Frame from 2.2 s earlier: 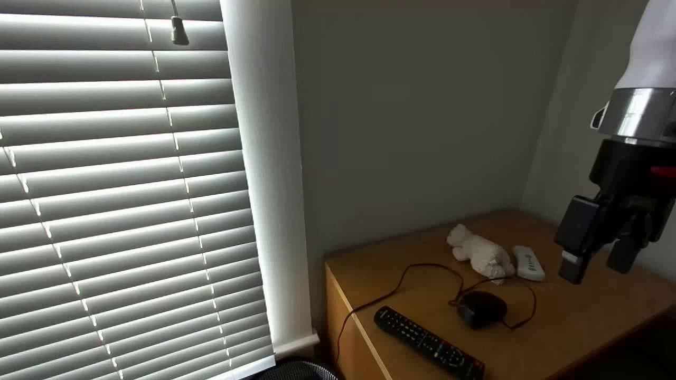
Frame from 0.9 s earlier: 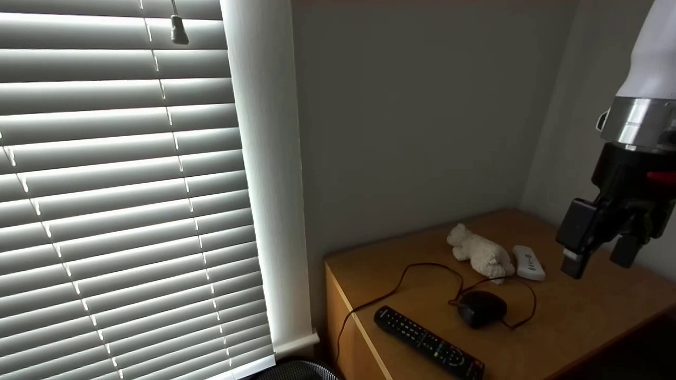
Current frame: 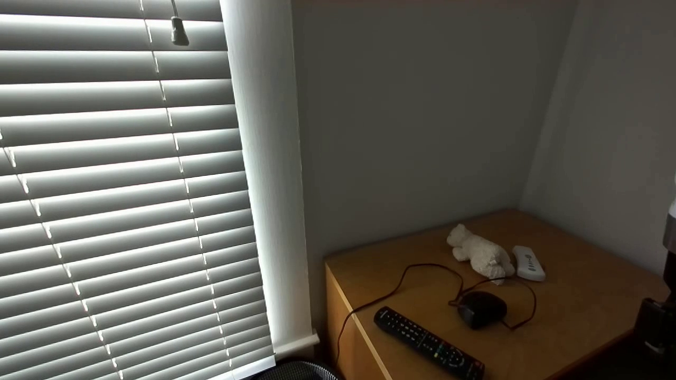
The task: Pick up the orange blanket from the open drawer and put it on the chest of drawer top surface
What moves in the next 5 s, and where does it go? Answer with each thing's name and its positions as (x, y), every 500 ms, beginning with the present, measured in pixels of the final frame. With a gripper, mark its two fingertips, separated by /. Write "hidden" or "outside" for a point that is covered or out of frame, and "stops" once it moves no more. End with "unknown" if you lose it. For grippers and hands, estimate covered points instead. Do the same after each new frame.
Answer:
gripper: outside/(662, 359) outside outside outside outside outside outside outside outside outside outside

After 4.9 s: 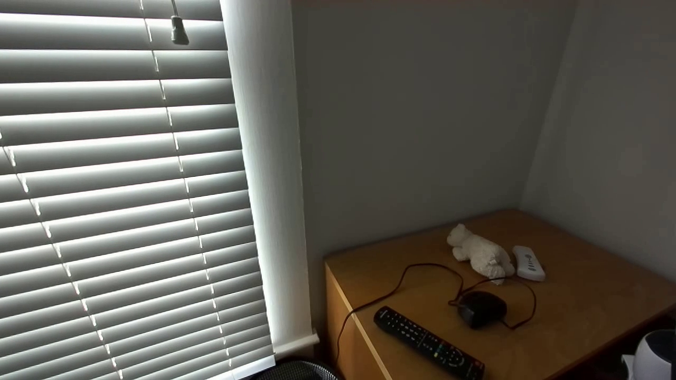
orange blanket: hidden hidden (616, 373) (621, 361) (621, 345) (619, 330) (618, 325) (608, 281) (598, 232) (594, 220) (591, 221)
gripper: outside outside outside outside (644, 348)/(644, 348) (630, 309)/(630, 309) (629, 308)/(629, 308) (601, 233)/(601, 233) (607, 140)/(607, 140) (607, 142)/(607, 142) (613, 130)/(613, 130)

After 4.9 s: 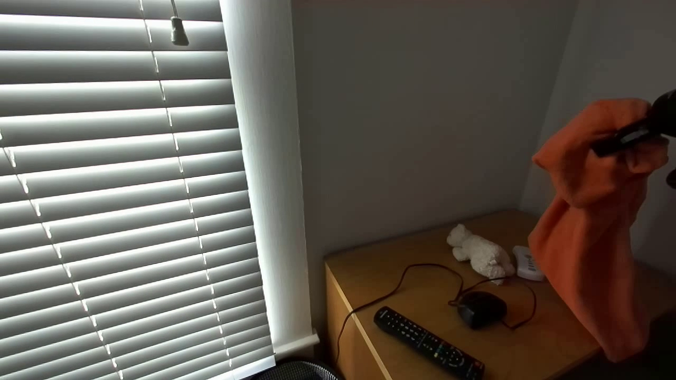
orange blanket: (593, 223) (584, 210) (575, 198) (568, 199) (569, 212) (575, 224) (569, 239) (561, 251) stops
gripper: (611, 135)/(611, 135) (611, 106)/(611, 106) (596, 107)/(595, 107) (582, 121)/(582, 121) (589, 144)/(588, 144) (598, 164)/(594, 166) (602, 153)/(574, 163) (636, 176)/(591, 184) (657, 212)/(611, 216) (641, 202)/(601, 206) (627, 186)/(592, 196)

